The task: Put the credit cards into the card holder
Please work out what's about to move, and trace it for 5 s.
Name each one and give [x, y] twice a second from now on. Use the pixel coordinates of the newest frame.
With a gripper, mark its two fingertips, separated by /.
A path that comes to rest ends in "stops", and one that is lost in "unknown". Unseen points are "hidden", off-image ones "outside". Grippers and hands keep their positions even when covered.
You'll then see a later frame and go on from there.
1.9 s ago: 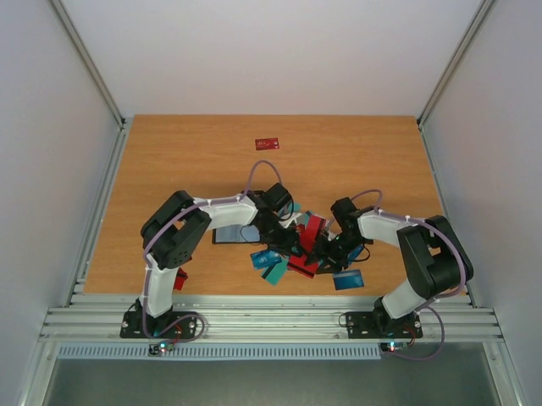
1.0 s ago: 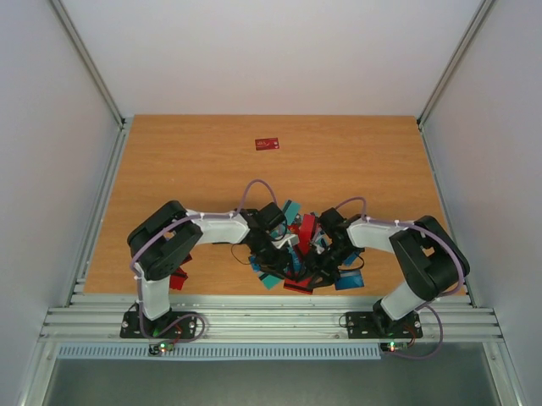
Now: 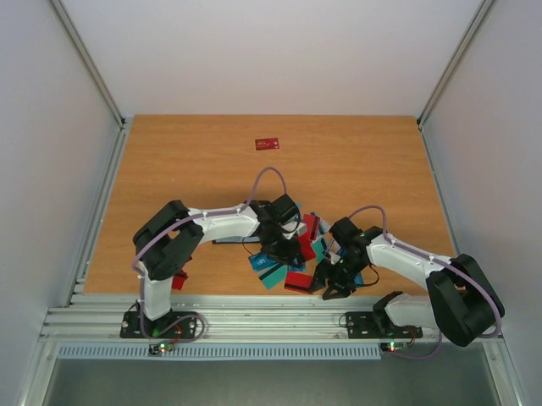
red card with black stripe: [299, 282] [301, 286] [302, 289] [302, 289] [302, 289] [301, 291] [300, 291] [299, 284] [298, 263] [281, 219] [261, 193]
robot's left gripper: [290, 264]/[300, 267] [298, 277]/[308, 281] [299, 278]/[308, 282] [293, 279]/[303, 283] [290, 280]/[300, 284] [287, 284]/[297, 287] [286, 292]/[295, 294] [284, 292]/[293, 294] [275, 264]/[285, 265] [238, 208]/[249, 208] [233, 187]/[239, 185]
robot's right gripper: [309, 291]/[323, 298] [308, 294]/[322, 302] [305, 292]/[318, 301] [307, 292]/[321, 304] [300, 294]/[316, 306] [295, 292]/[309, 304] [296, 293]/[304, 300] [297, 290]/[299, 292] [296, 276]/[297, 276] [289, 213]/[289, 213] [263, 199]/[264, 199]

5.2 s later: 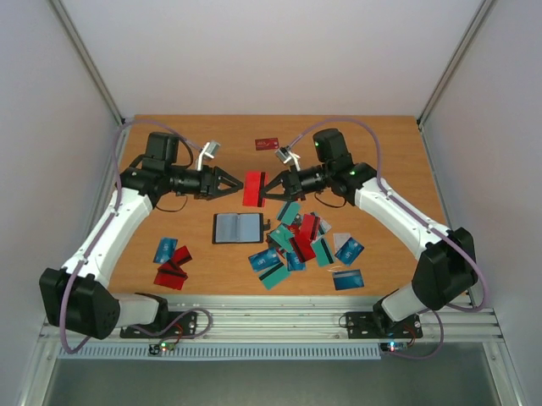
red card with black stripe: [254, 189] [251, 186] [251, 187] [243, 199] [231, 215] [229, 214] [233, 217] [235, 218] [236, 220] [237, 222] [237, 225]
robot's left gripper: [237, 187]/[241, 185] [242, 185]/[243, 184] [244, 185]/[244, 185] [233, 192]/[233, 192] [225, 214]/[225, 214] [225, 213]/[225, 213] [230, 216]/[230, 216] [231, 217]/[231, 217] [233, 219]/[233, 219] [232, 222]/[232, 222] [233, 226]/[233, 226]
robot's right gripper: [261, 194]/[261, 194] [259, 192]/[259, 192] [257, 191]/[257, 192] [259, 192]/[266, 196] [257, 215]/[266, 218] [254, 224]/[262, 228] [254, 226]/[261, 229] [260, 232]/[266, 234] stops

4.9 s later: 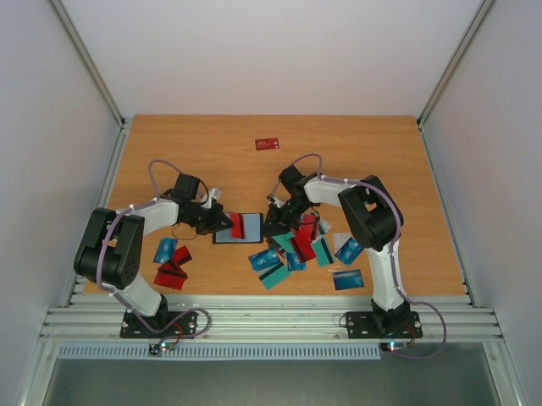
red card with black stripe: [237, 225] [238, 226] [241, 227] [245, 227] [249, 227] [251, 227] [252, 227] [251, 227] stops
robot's left gripper: [233, 225]/[233, 225] [234, 227]/[234, 227] [236, 226]/[236, 226] [240, 226]/[240, 226] [244, 226]/[244, 226] [246, 226]/[246, 226] [246, 228]/[248, 228] [243, 231]/[250, 227] [235, 232]/[249, 225] [220, 221]/[239, 217] [201, 229]/[222, 222]
robot's right gripper: [261, 235]/[264, 236] [261, 235]/[264, 236] [261, 235]/[264, 236] [261, 235]/[264, 236] [262, 234]/[265, 235] [262, 234]/[265, 236] [263, 234]/[266, 235] [263, 232]/[266, 234] [262, 227]/[265, 228] [260, 222]/[265, 224] [252, 219]/[257, 221]

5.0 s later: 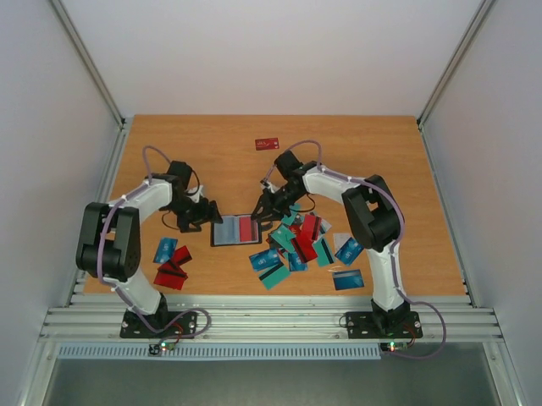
black card holder: [236, 230] [236, 230] [236, 230] [236, 230] [238, 230] [243, 230] [248, 229] stops
robot's left gripper: [201, 229]/[222, 221] [210, 231]/[227, 223] [212, 229]/[228, 221] [207, 226]/[224, 220] [216, 228]/[231, 222] [224, 224]/[239, 219] [242, 217]/[257, 213] [255, 223]/[264, 219] [253, 219]/[258, 217] [248, 225]/[252, 224] [248, 227]/[252, 226]
robot's right gripper: [252, 218]/[257, 221] [258, 229]/[260, 230] [258, 230]/[260, 230] [259, 229]/[260, 230] [258, 229]/[260, 230] [258, 229]/[260, 230] [258, 229]/[260, 230] [263, 223]/[266, 224] [273, 210]/[276, 212] [278, 219]/[280, 220] [273, 221]/[276, 223]

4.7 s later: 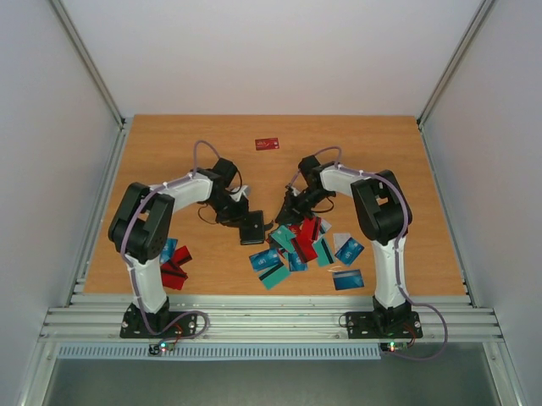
black card holder: [252, 228] [252, 228] [252, 228] [252, 228] [251, 228] [247, 229] [243, 230] [240, 232] stops
robot's left gripper: [249, 227]/[252, 226] [248, 227]/[252, 226] [248, 227]/[252, 226] [248, 227]/[252, 227] [247, 227]/[251, 227] [246, 227]/[250, 227] [240, 228]/[246, 227] [238, 226]/[247, 224] [243, 232]/[250, 231] stops
robot's right gripper: [277, 221]/[279, 223] [268, 222]/[270, 224] [264, 224]/[266, 226] [261, 223]/[263, 225] [258, 223]/[260, 225] [256, 224]/[258, 226] [252, 229]/[254, 230] [251, 231]/[252, 232] [250, 231]/[251, 232] [250, 231]/[251, 232] [246, 216]/[248, 218]

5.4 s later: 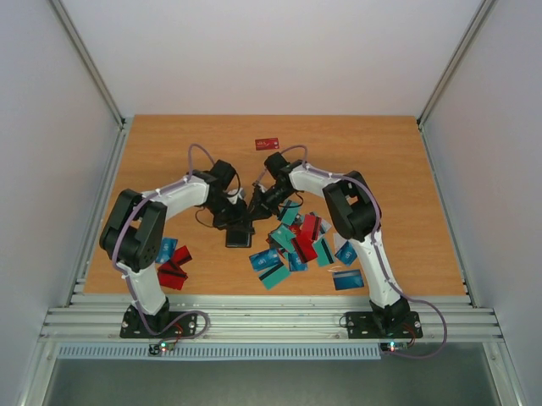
robot's right gripper: [244, 219]/[246, 221] [245, 220]/[247, 221] [245, 220]/[247, 221] [245, 221]/[247, 222] [246, 221]/[248, 223] [247, 221]/[249, 222] [249, 226]/[251, 228] [247, 232]/[249, 233] stops

